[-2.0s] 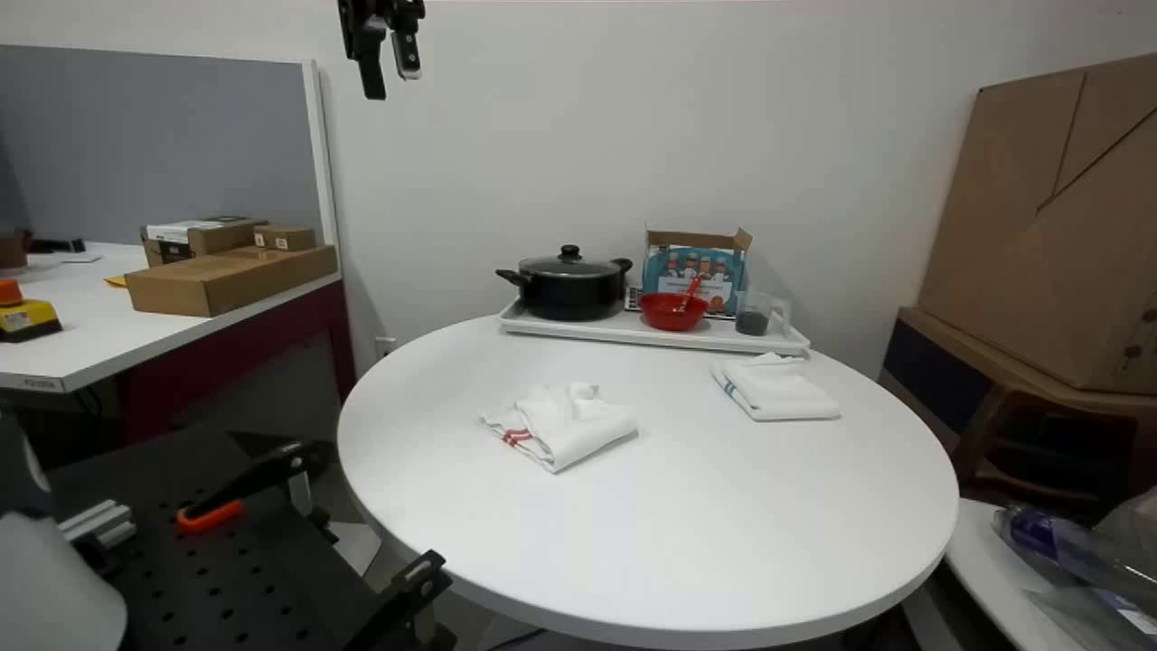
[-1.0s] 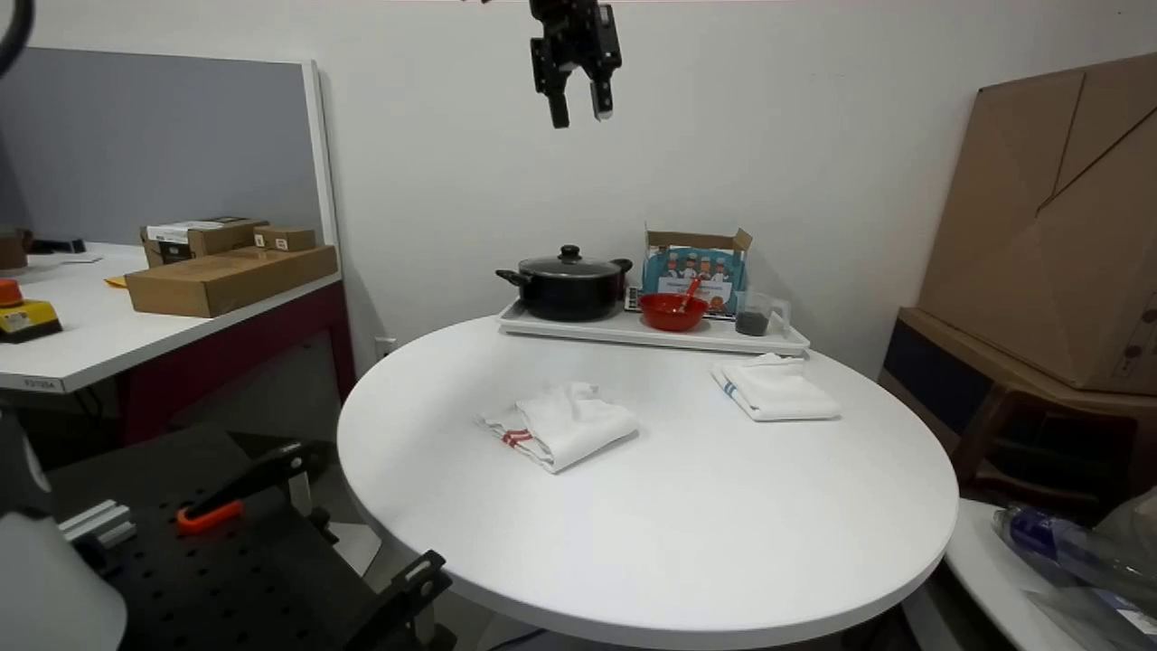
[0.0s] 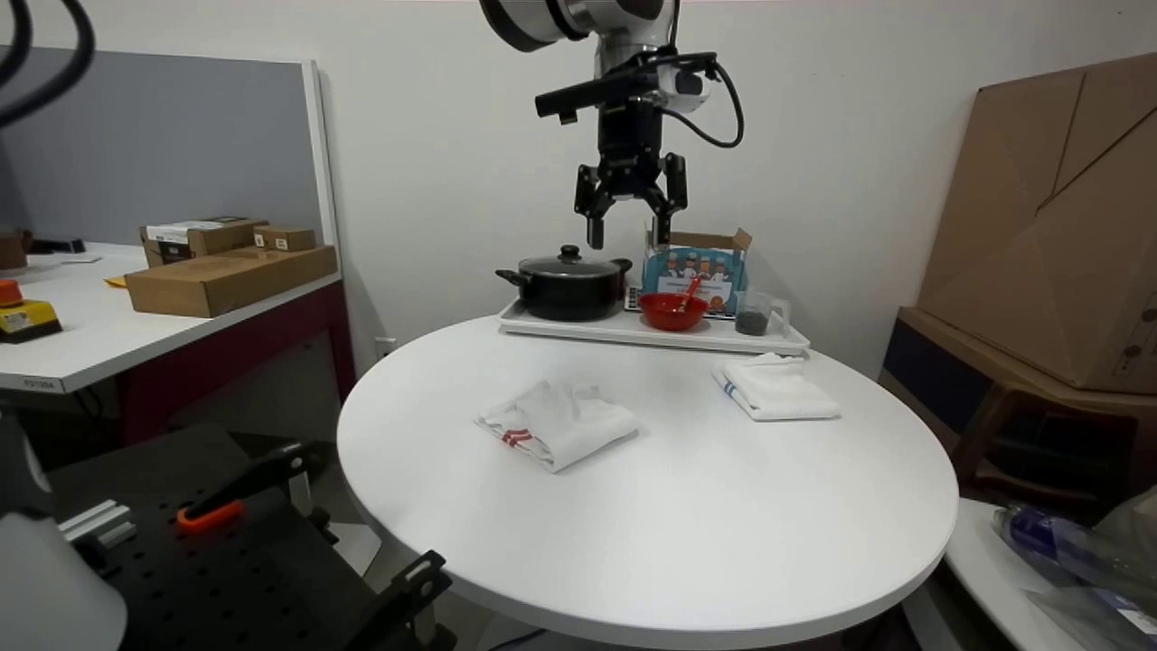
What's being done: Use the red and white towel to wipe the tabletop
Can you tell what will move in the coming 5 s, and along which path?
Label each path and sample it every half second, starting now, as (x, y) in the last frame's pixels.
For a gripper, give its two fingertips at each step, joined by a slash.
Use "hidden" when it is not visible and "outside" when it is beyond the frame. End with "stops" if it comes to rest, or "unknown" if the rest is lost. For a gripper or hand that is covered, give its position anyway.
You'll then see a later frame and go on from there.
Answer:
white towel with red stripes: (559, 427) (559, 427) (559, 427) (559, 427) (559, 427) (559, 427) (561, 428) (570, 430) (621, 432) (658, 425) (660, 409)
gripper: (659, 251)/(601, 251) (652, 306)/(590, 308) (636, 337)/(576, 339) (633, 367)/(573, 368) (625, 397)/(566, 398) (604, 416)/(548, 417) (585, 422)/(560, 423) (580, 421)/(576, 421) (642, 425)/(637, 425) (673, 425)/(668, 425) (677, 397)/(672, 397)

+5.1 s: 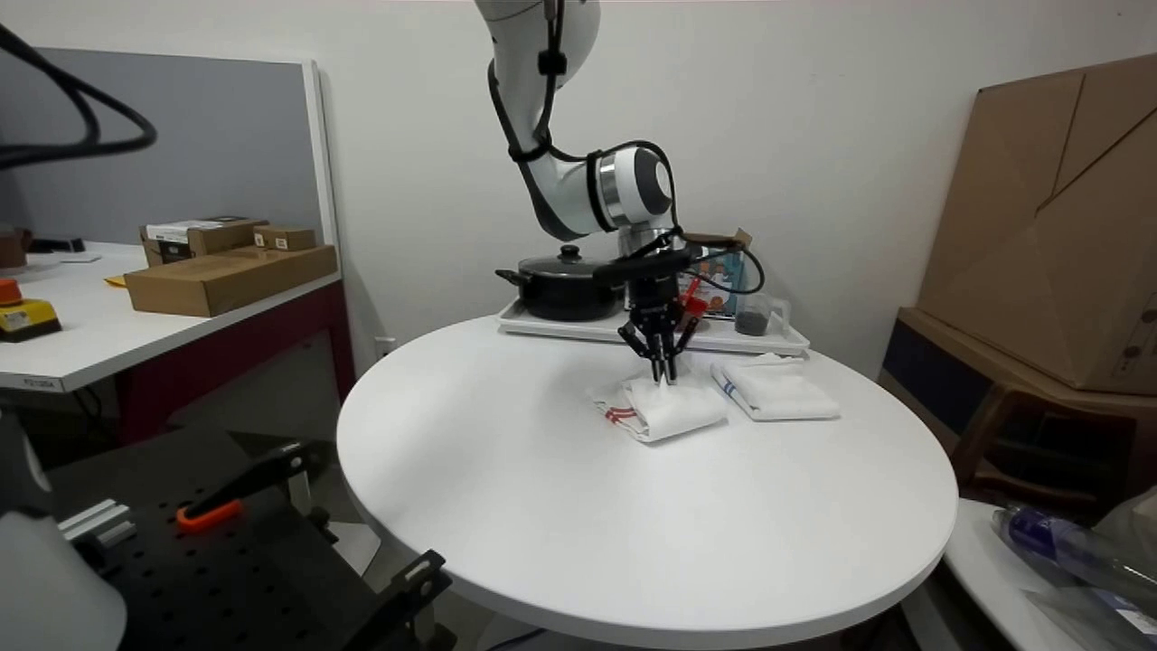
white towel with red stripes: (660, 405) (609, 391) (559, 380) (471, 370) (455, 397) (526, 443) (609, 469) (661, 489) (648, 504) (564, 496) (500, 462)
gripper: (672, 383)/(666, 384) (625, 389)/(620, 390) (568, 373)/(563, 374) (484, 363)/(480, 363) (459, 384)/(454, 385) (540, 425)/(534, 428) (636, 436)/(630, 438) (715, 450)/(708, 452) (684, 495)/(677, 497) (588, 494)/(581, 495) (521, 455)/(515, 457)

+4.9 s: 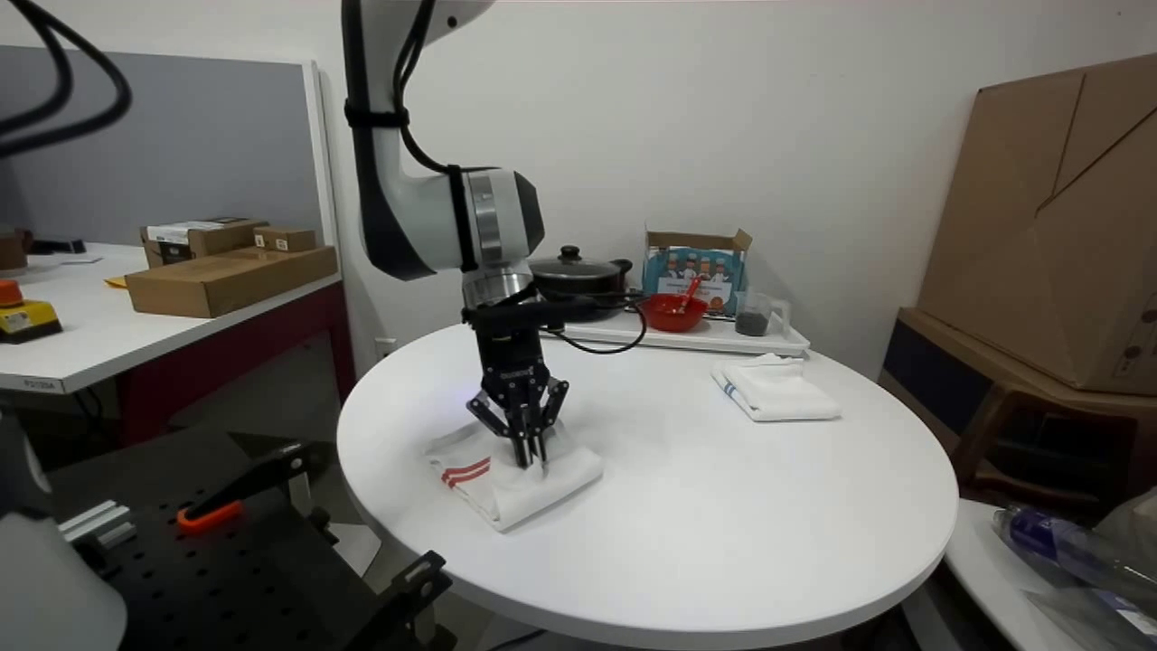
white towel with red stripes: (515, 470) (458, 438) (490, 398) (559, 404) (632, 417) (706, 430) (678, 465) (644, 502) (538, 476) (505, 417) (538, 388)
gripper: (539, 464)/(532, 466) (483, 433)/(478, 435) (516, 391)/(512, 394) (579, 371)/(575, 373) (653, 387)/(648, 390) (734, 421)/(729, 423) (775, 477)/(768, 479) (671, 508)/(665, 510) (553, 475)/(547, 477) (521, 415)/(516, 418) (550, 385)/(546, 388)

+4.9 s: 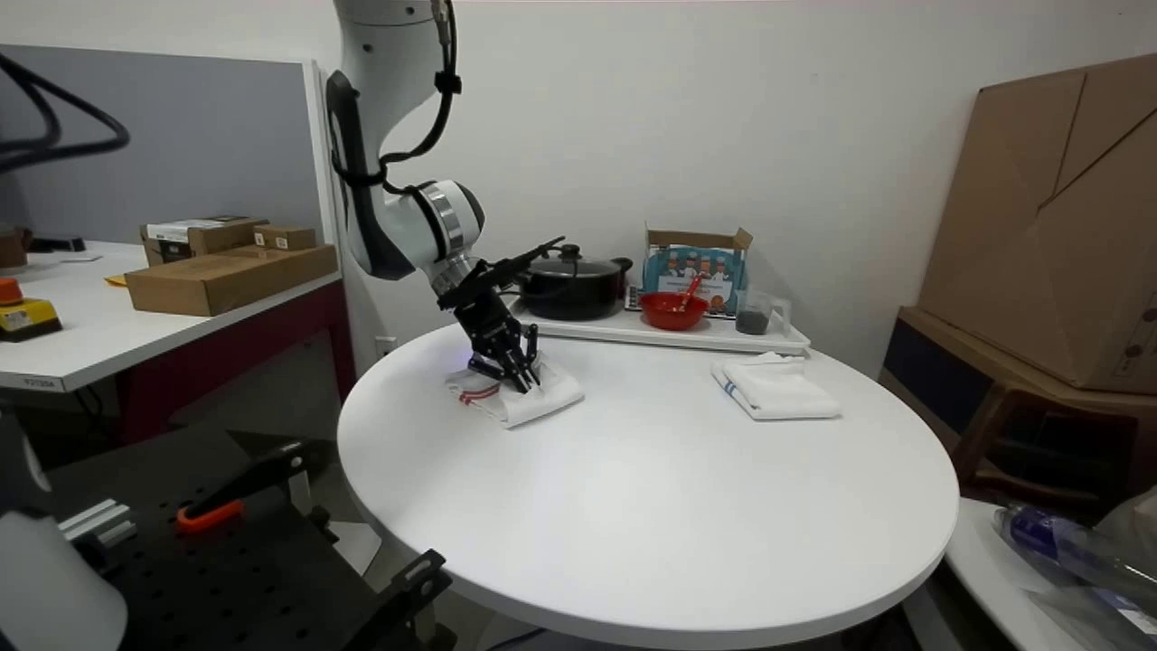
white towel with red stripes: (517, 389) (597, 388) (680, 399) (730, 430) (695, 450) (602, 458) (513, 444) (502, 410) (572, 391) (665, 408) (726, 437)
gripper: (537, 390)/(532, 393) (605, 378)/(602, 381) (702, 396)/(698, 398) (764, 434)/(759, 437) (723, 451)/(718, 453) (629, 459)/(624, 462) (520, 441)/(515, 444) (519, 400)/(516, 403) (589, 384)/(586, 387) (687, 405)/(683, 408) (757, 438)/(752, 441)

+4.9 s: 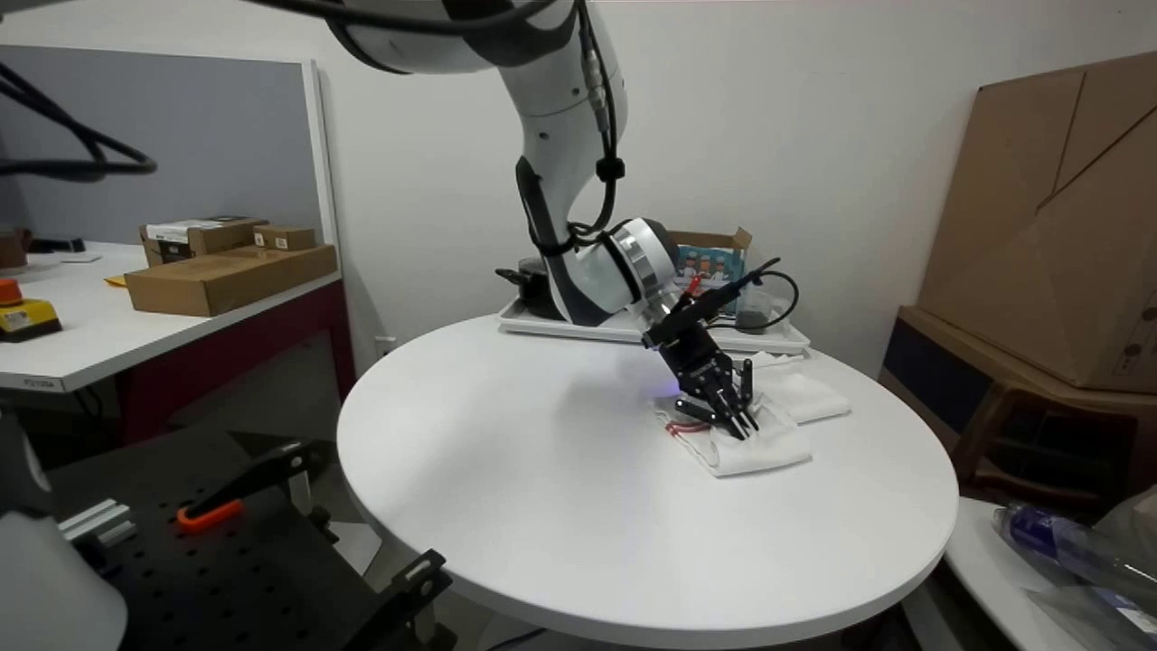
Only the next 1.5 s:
white towel with red stripes: (736, 436) (661, 443) (587, 449) (577, 450)
gripper: (755, 436)/(750, 439) (712, 448)/(707, 451) (614, 445)/(581, 456) (607, 385)/(534, 392)

